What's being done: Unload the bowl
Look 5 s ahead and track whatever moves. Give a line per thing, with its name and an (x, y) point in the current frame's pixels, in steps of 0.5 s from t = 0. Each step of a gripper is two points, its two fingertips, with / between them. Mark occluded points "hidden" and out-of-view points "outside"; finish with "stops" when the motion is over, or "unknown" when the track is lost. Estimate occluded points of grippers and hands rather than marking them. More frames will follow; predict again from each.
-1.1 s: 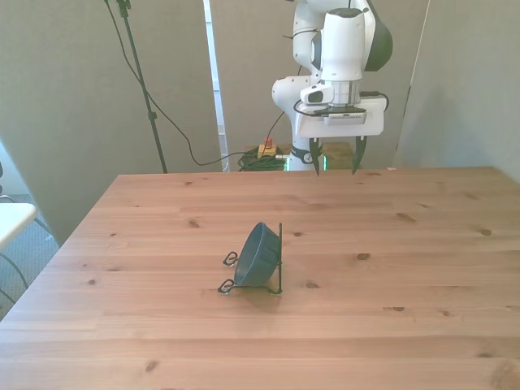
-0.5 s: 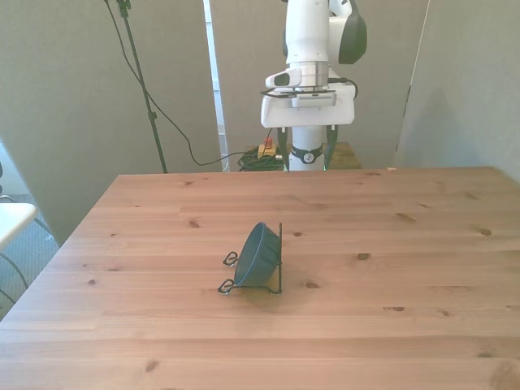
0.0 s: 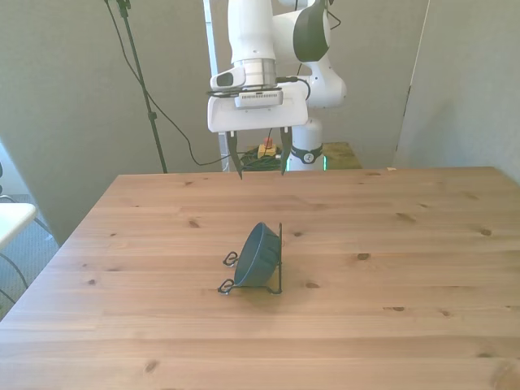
dark blue bowl: (258, 256) (258, 256) (258, 256) (258, 256) (258, 256) (258, 256) (258, 257) (262, 233) (284, 200) (305, 194) (300, 197)
gripper: (244, 173)/(282, 170) (231, 209)/(271, 199) (244, 231)/(281, 212) (239, 242)/(272, 220) (255, 234)/(273, 220) (263, 233)/(266, 230) (265, 230)/(265, 230) (265, 213)/(265, 213) (297, 177)/(297, 177) (324, 178)/(324, 178) (320, 183)/(320, 183)

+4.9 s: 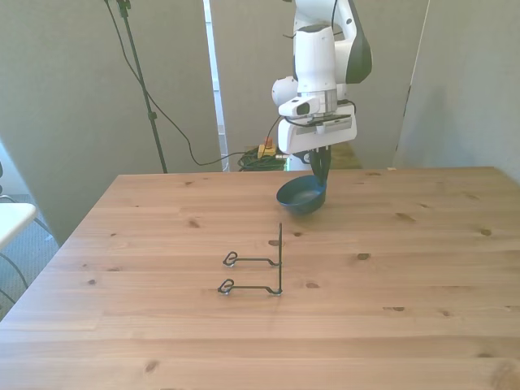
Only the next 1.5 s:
dark blue bowl: (302, 195) (290, 205) stops
gripper: (321, 182)/(321, 182) (313, 193)/(313, 193) (309, 197)/(309, 197) (308, 195)/(319, 193)

